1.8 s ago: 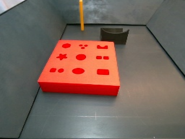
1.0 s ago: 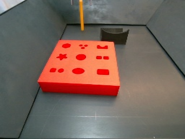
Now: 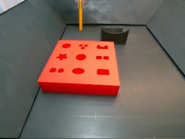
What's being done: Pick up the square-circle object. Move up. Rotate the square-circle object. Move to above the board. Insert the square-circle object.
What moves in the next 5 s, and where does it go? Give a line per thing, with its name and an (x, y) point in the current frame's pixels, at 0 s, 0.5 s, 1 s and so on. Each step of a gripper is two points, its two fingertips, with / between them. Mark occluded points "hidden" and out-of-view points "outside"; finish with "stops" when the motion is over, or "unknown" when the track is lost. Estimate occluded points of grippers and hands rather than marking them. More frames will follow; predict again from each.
yellow square-circle peg: (81, 15) (80, 15) (80, 12) (81, 8) (81, 6) (81, 5) (81, 7) (81, 14) (82, 23) (82, 25) (82, 25)
gripper: (86, 9)/(77, 8) (84, 8)/(77, 8) (84, 8)/(78, 8) outside outside outside outside (86, 5)/(77, 4) (86, 18)/(78, 18) (87, 19)/(78, 18) (90, 19)/(75, 18)

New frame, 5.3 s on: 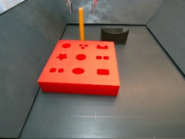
yellow square-circle peg: (82, 25) (81, 25) (81, 25) (81, 25) (81, 25) (81, 25) (81, 25) (81, 25) (82, 22) (82, 11) (82, 4)
gripper: (92, 14)/(74, 14) (91, 1)/(72, 1) (91, 3)/(73, 1) (89, 4)/(75, 1) (86, 5)/(78, 0) (82, 5)/(81, 0) (81, 9)/(82, 3) (81, 23)/(82, 16) (82, 16)/(83, 13) (81, 1)/outside outside

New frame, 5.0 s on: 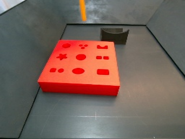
yellow square-circle peg: (82, 4) (85, 1) (88, 0) (89, 0) (88, 0) (84, 3) (70, 15) (55, 28) (51, 36) (50, 42) (48, 46)
gripper: outside outside outside outside outside outside (79, 2)/(60, 2) (62, 25)/(46, 26) (59, 32)/(43, 34) (59, 39)/(44, 40) (56, 40)/(41, 40)

